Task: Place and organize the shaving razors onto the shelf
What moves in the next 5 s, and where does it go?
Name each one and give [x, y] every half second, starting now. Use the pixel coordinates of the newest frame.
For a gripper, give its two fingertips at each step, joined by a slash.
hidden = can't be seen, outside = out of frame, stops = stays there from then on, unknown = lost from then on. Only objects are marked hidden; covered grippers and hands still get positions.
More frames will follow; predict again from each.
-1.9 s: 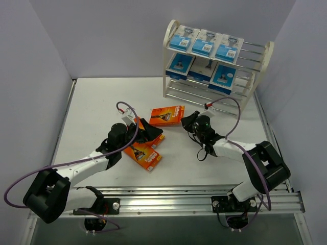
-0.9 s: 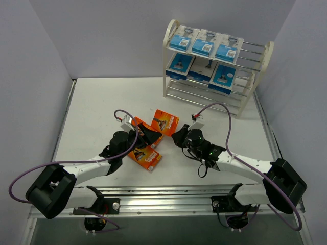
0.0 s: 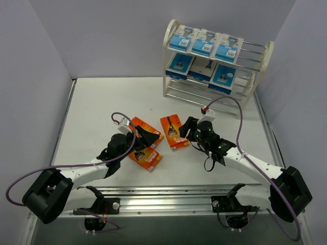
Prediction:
orange razor box: [146, 133] [146, 133] [146, 133] [146, 133] [145, 132] [141, 129] stops
robot's left gripper: [150, 140]/[159, 135] [154, 122]/[165, 118] [159, 122]/[171, 117] [160, 125]/[172, 120] [169, 120]/[180, 116] [176, 120]/[187, 116] [170, 116]/[181, 113] [153, 118]/[165, 114] [153, 133]/[162, 126] [160, 142]/[167, 134] [161, 148]/[168, 140]
robot's right gripper: [179, 129]/[188, 131] [185, 128]/[195, 129] [184, 132]/[193, 133] [182, 135]/[191, 136] [175, 137]/[183, 137] [170, 140]/[178, 140] [169, 140]/[177, 140] [169, 137]/[178, 137] [178, 138]/[187, 139] [184, 134]/[194, 136] [190, 134]/[199, 137]

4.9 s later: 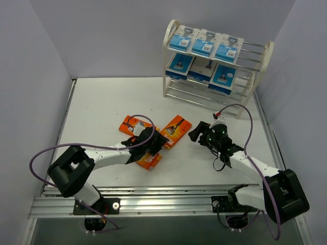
orange razor box: [175, 132] [175, 132] [175, 132] [177, 131] [175, 125] [180, 120] [181, 115] [179, 109] [181, 104] [182, 99] [183, 96]
robot's left gripper: [161, 147]/[168, 139] [159, 147]/[165, 141] [160, 146]/[163, 142] [162, 140]/[163, 139] [160, 132]/[160, 132] [168, 123]/[168, 123] [169, 116]/[169, 115] [171, 105]/[171, 105] [173, 94]/[173, 94] [173, 93]/[173, 93] [171, 97]/[172, 97]
robot's right gripper: [190, 134]/[199, 136] [192, 134]/[200, 136] [192, 134]/[200, 137] [192, 134]/[201, 137] [194, 133]/[202, 135] [195, 135]/[204, 138] stops

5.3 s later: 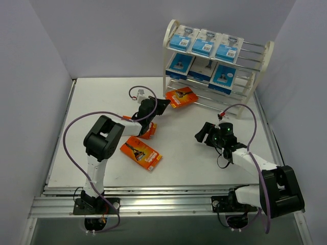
orange razor box: [182, 97] [181, 97] [180, 97] [178, 93] [178, 91] [178, 91] [177, 89] stops
robot's left gripper: [170, 100]/[170, 100] [169, 105]/[169, 105] [169, 105]/[169, 105] [168, 102]/[168, 102] [168, 99]/[168, 99] [169, 99]/[169, 99] [170, 98]/[170, 98] [172, 95]/[172, 95] [171, 98]/[171, 90] [166, 104]/[167, 94] [156, 106]/[158, 95]

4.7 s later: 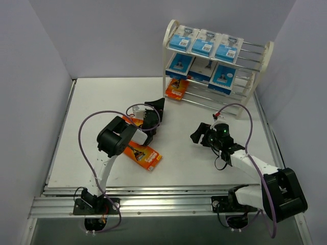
robot's left gripper: [162, 108]/[163, 98] [146, 101]/[149, 90] [118, 121]/[126, 110] [116, 144]/[126, 133] [119, 153]/[127, 141] [130, 142]/[139, 132] [147, 133]/[156, 125] [155, 129]/[166, 124] [117, 113]/[127, 105] [115, 157]/[124, 146] [119, 171]/[126, 160]
robot's right gripper: [192, 136]/[201, 138] [194, 136]/[203, 137] [176, 136]/[186, 135] [158, 138]/[167, 137] [150, 141]/[159, 139] [145, 147]/[154, 145] [152, 154]/[161, 152] [159, 148]/[168, 146] [166, 153]/[176, 151] stops

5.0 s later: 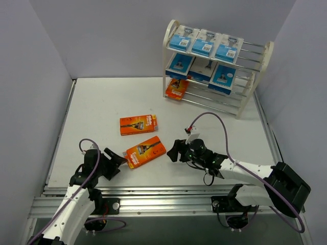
orange razor box: [145, 152] [145, 152] [144, 152] [146, 151] [150, 149] [159, 147] [171, 140] [182, 127] [192, 120] [194, 115] [196, 111]
robot's left gripper: [119, 170]/[127, 160] [126, 162]/[131, 155] [127, 158]/[128, 157] [129, 155]/[129, 155] [133, 155]/[133, 155] [143, 149]/[143, 149] [154, 138]/[154, 138] [171, 121]/[171, 121] [180, 116]/[180, 116] [180, 116]/[180, 116] [182, 109]/[182, 109]
robot's right gripper: [168, 153]/[178, 151] [169, 152]/[178, 150] [171, 151]/[180, 149] [172, 149]/[181, 148] [176, 141]/[186, 140] [179, 132]/[189, 131] [184, 124]/[195, 124] [190, 116]/[202, 116] [199, 110]/[212, 113] [204, 112]/[217, 115] [202, 116]/[215, 118]

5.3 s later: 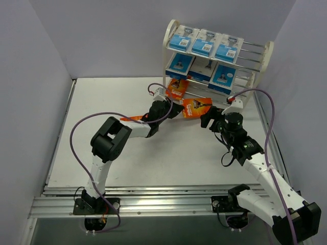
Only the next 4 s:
orange razor box: [197, 108] [199, 106] [200, 103] [201, 100] [201, 102] stops
robot's left gripper: [184, 107]/[184, 107] [188, 109]/[188, 109] [187, 108]/[187, 108] [188, 105]/[188, 105] [188, 109]/[192, 104] [184, 114]/[188, 109] [184, 108]/[189, 103] [186, 110]/[192, 105] [181, 110]/[185, 106]

